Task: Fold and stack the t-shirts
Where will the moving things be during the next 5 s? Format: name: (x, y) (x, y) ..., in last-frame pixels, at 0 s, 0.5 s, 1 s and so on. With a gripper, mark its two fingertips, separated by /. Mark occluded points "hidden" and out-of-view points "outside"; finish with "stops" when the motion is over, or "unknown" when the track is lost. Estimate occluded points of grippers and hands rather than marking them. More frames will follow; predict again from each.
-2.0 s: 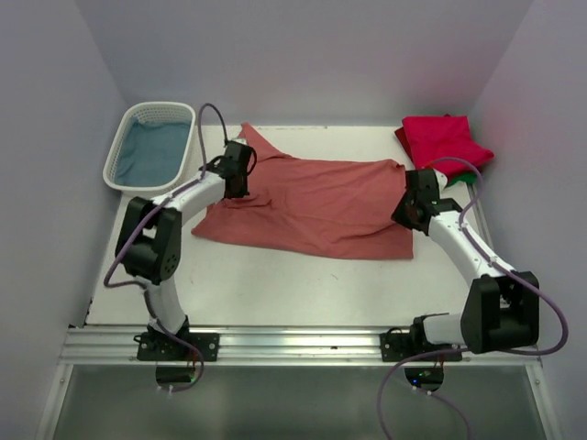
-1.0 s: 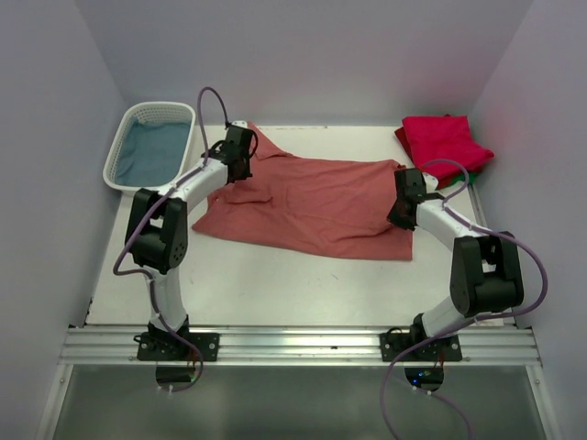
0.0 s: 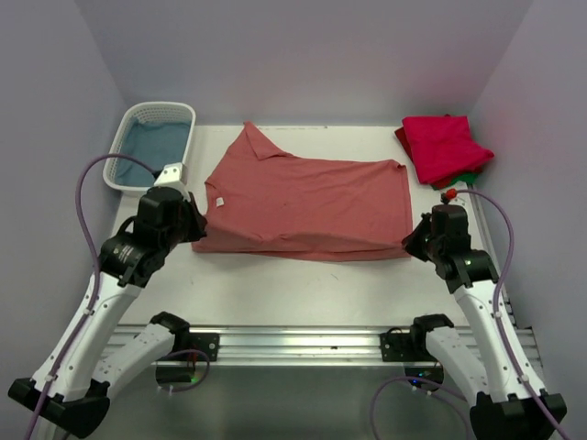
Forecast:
salmon-red t-shirt: (305, 203) (305, 210) (305, 206) (306, 205) (306, 205) (306, 204) (306, 204) (306, 204) (307, 205) (304, 210) (299, 215)
robot's left gripper: (205, 219)/(205, 219) (201, 251)/(201, 251) (227, 192)/(227, 192) (234, 227)/(234, 227) (235, 199)/(235, 199) (215, 195)/(238, 192) (214, 209)/(246, 204) (220, 232)/(243, 228) (233, 230)/(237, 229) (231, 224)/(235, 223) (220, 260)/(225, 258)
robot's right gripper: (405, 240)/(405, 240) (404, 264)/(404, 264) (400, 226)/(400, 226) (396, 223)/(396, 223) (396, 225)/(397, 225) (388, 224)/(407, 234) (383, 228)/(403, 237) (390, 249)/(390, 249) (387, 244)/(388, 244) (369, 265)/(369, 265) (369, 265)/(372, 265)

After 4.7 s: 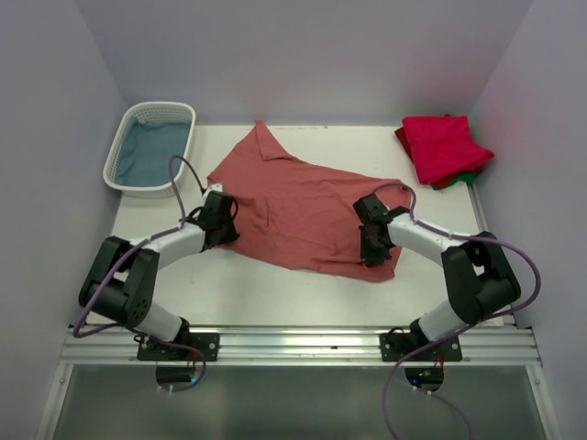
robot's left gripper: (228, 236)/(233, 234) (217, 264)/(222, 262) (218, 236)/(222, 235) (235, 235)/(236, 235) (225, 249)/(226, 249) (221, 256)/(222, 256) (221, 256)/(222, 256) (221, 256)/(222, 256) (225, 258)/(226, 258) (226, 261)/(227, 261) (235, 214)/(235, 214)
robot's right gripper: (368, 265)/(370, 265) (374, 264)/(377, 265) (386, 263)/(392, 265) (388, 248)/(413, 254) (395, 253)/(412, 257) (398, 254)/(406, 256) (397, 256)/(405, 258) (405, 257)/(406, 257) (422, 263)/(422, 264) (402, 248)/(435, 263) (351, 219)/(351, 219)

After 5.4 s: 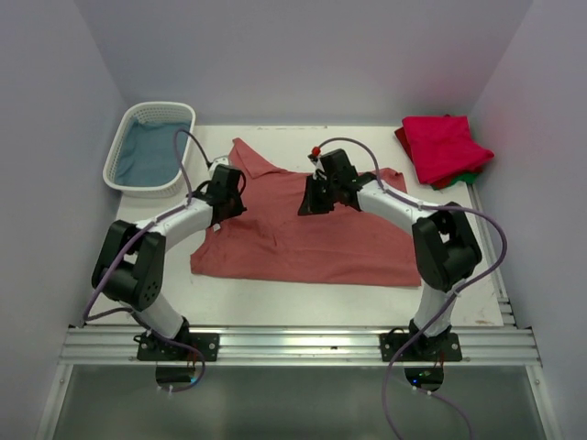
robot's left gripper: (237, 209)/(237, 209) (237, 213)/(237, 213) (233, 232)/(233, 232) (239, 201)/(239, 201) (240, 216)/(240, 216) (234, 237)/(234, 237) (233, 239)/(233, 239) stops
robot's right gripper: (300, 213)/(300, 213) (289, 220)/(289, 220) (283, 223)/(283, 223) (283, 225)/(283, 225) (285, 230)/(286, 230) (286, 231)/(286, 231) (269, 227)/(276, 227) (258, 235)/(259, 235) (258, 236)/(265, 235) (259, 225)/(266, 223) (267, 228)/(269, 227)

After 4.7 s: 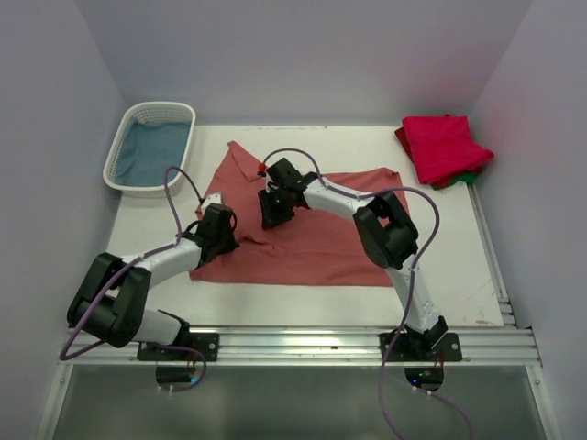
robot's left gripper: (231, 243)/(231, 243) (231, 243)/(231, 243) (230, 243)/(230, 243) (230, 243)/(230, 243) (231, 243)/(231, 243) (230, 243)/(230, 243) (230, 243)/(230, 243) (228, 244)/(228, 244) (227, 238)/(227, 238) (221, 205)/(221, 205) (223, 216)/(231, 213)
robot's right gripper: (264, 228)/(270, 226) (268, 228)/(268, 228) (265, 229)/(270, 227) (264, 232)/(267, 231) (264, 232)/(265, 232) (275, 228)/(276, 228) (285, 218)/(286, 218) (285, 217)/(293, 216) (270, 230)/(293, 223) (254, 252)/(254, 252) (256, 255)/(257, 255)

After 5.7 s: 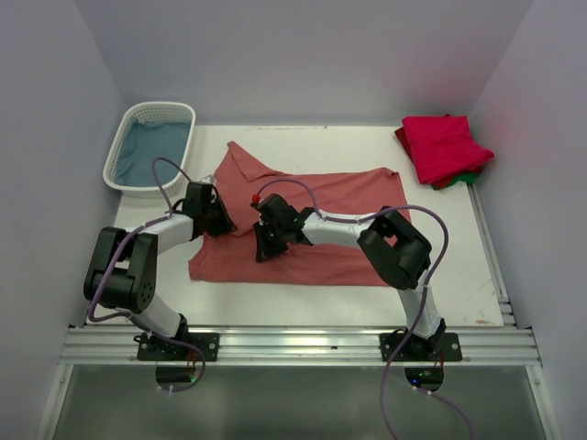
robot's left gripper: (235, 227)/(235, 227) (234, 210)/(234, 210) (219, 207)/(237, 199) (207, 211)/(233, 199) (225, 157)/(242, 150) (225, 144)/(240, 139) (223, 153)/(237, 147) (229, 146)/(236, 142) (233, 146)/(233, 146) (227, 129)/(227, 129) (225, 140)/(225, 140)
robot's right gripper: (258, 259)/(258, 259) (258, 259)/(258, 259) (258, 259)/(258, 259) (252, 258)/(264, 254) (274, 214)/(301, 206) (293, 231)/(321, 222) (301, 233)/(328, 226) (309, 233)/(328, 228) (322, 229)/(322, 229) (324, 229)/(324, 229) (320, 224)/(321, 224)

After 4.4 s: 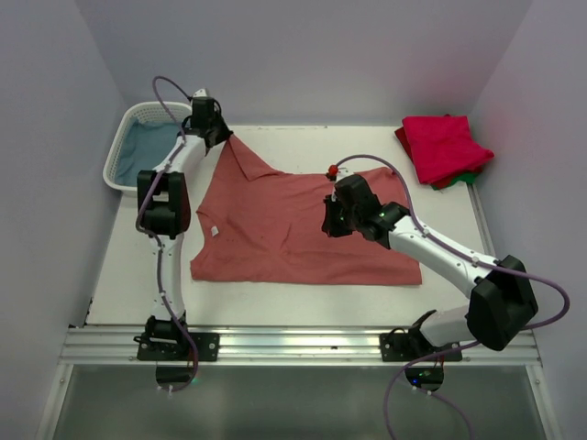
robot's left gripper: (229, 134)/(229, 134) (226, 138)/(226, 138) (224, 139)/(224, 139) (227, 144)/(227, 144) (231, 159)/(231, 159) (232, 157)/(232, 157) (232, 159)/(232, 159) (232, 160)/(232, 160) (224, 157)/(224, 157) (218, 159)/(218, 159) (211, 181)/(211, 181)
robot's right gripper: (324, 228)/(324, 228) (323, 230)/(324, 230) (275, 195)/(284, 194) (245, 187)/(259, 182) (250, 191)/(262, 183) (243, 181)/(255, 172) (246, 179)/(255, 172) (255, 178)/(256, 178) (260, 173)/(261, 172) (263, 171)/(264, 170) (267, 192)/(268, 191)

